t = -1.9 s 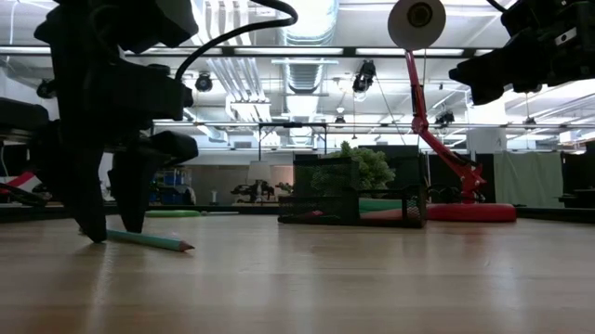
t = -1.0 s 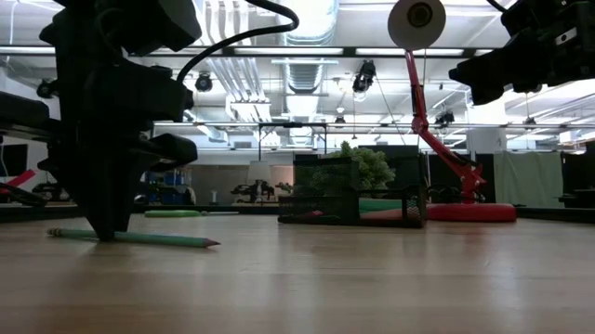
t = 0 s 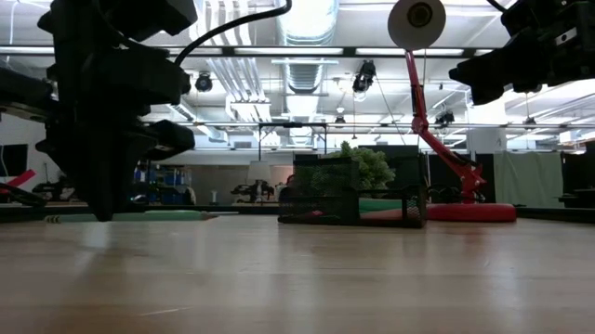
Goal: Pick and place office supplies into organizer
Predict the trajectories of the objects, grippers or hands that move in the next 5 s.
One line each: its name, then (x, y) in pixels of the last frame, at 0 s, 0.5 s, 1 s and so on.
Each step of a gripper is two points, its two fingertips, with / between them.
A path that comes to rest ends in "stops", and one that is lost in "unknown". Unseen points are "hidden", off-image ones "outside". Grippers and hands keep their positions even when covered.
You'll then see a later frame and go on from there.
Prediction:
green pencil: (131, 217) (131, 217) (139, 199) (199, 140) (244, 92) (264, 65) (262, 56) (246, 45) (222, 34) (206, 27) (225, 35)
robot's left gripper: (110, 214)/(108, 214) (111, 213)/(109, 213) (123, 198)/(121, 198) (180, 138)/(178, 138) (224, 110)/(223, 110) (259, 64)/(258, 63) (266, 53)/(265, 53) (251, 30)/(250, 29) outside outside outside

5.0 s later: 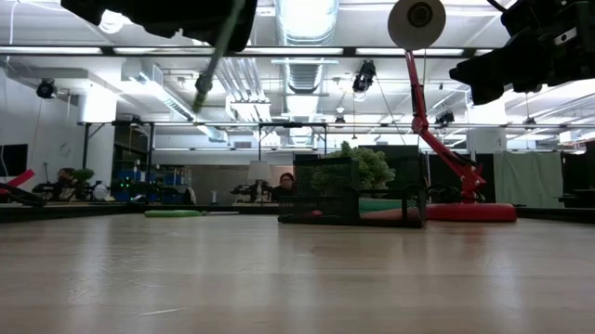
green pencil: (225, 35) (259, 47) (282, 53) (287, 48) (290, 31) (292, 5) (286, 25) (287, 31) (291, 34) (289, 25) (287, 48)
robot's left gripper: outside (270, 46)/(270, 46) (275, 66)/(275, 66) (278, 61)/(278, 61) (294, 36)/(295, 35) outside (285, 25)/(285, 25) (286, 28)/(286, 27) (291, 37)/(291, 37) (291, 21)/(291, 21) (288, 54)/(288, 53)

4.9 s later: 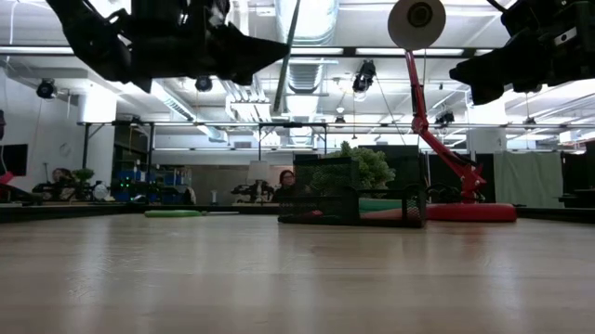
green pencil: (288, 45) (284, 57) (282, 58) (288, 51) (298, 58) (312, 79) (315, 92) (316, 103) (316, 109) (317, 118) (320, 99)
robot's left gripper: (290, 49)/(289, 49) (285, 60)/(285, 60) (281, 64)/(282, 64) (286, 56)/(286, 56) (295, 59)/(295, 59) (313, 89)/(313, 89) (314, 94)/(314, 94) (316, 111)/(316, 111) (316, 115)/(316, 115) (315, 123)/(316, 123) (318, 109)/(318, 109)

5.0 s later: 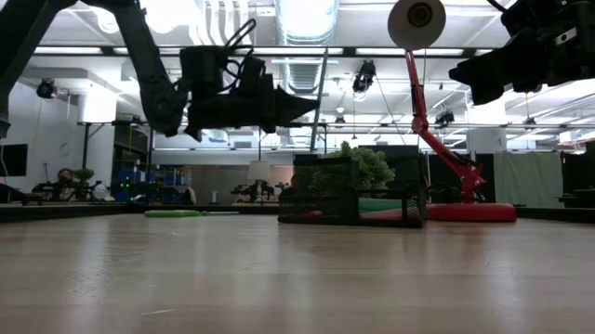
green pencil: (320, 99) (333, 96) (347, 92) (345, 107) (342, 121) (339, 132) (334, 141) (333, 143) (335, 153) (338, 167) (340, 174)
robot's left gripper: (318, 109)/(318, 109) (324, 85)/(324, 85) (346, 96)/(346, 96) (344, 110)/(345, 110) (341, 125)/(341, 125) (337, 141)/(337, 141) (330, 150)/(330, 150) stops

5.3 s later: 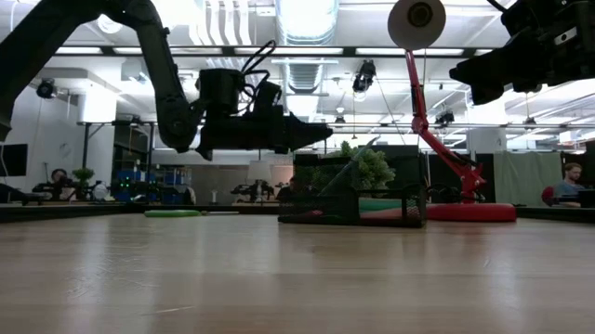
robot's left gripper: (330, 136)/(332, 135) (332, 113)/(333, 111) (328, 109)/(326, 106) (309, 92)/(304, 88) (275, 112)/(268, 109) (227, 110)/(213, 102) (208, 75)/(193, 64) (155, 110)/(139, 100) (173, 158)/(153, 161) (45, 153)/(0, 149) outside

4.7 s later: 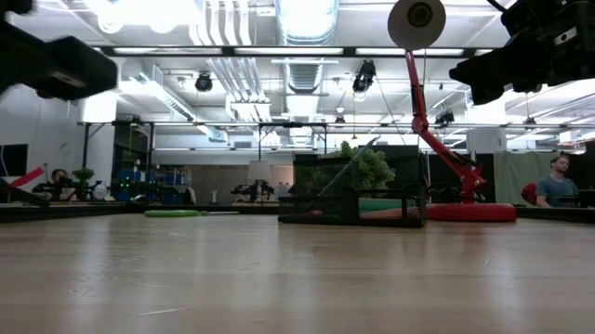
yellow pencil: hidden hidden hidden hidden hidden hidden hidden hidden (208, 162) (304, 87) (348, 41)
robot's left gripper: outside outside outside outside outside outside outside (32, 198)/(29, 198) (183, 172)/(182, 172) (313, 85)/(313, 85) (346, 38)/(346, 38)

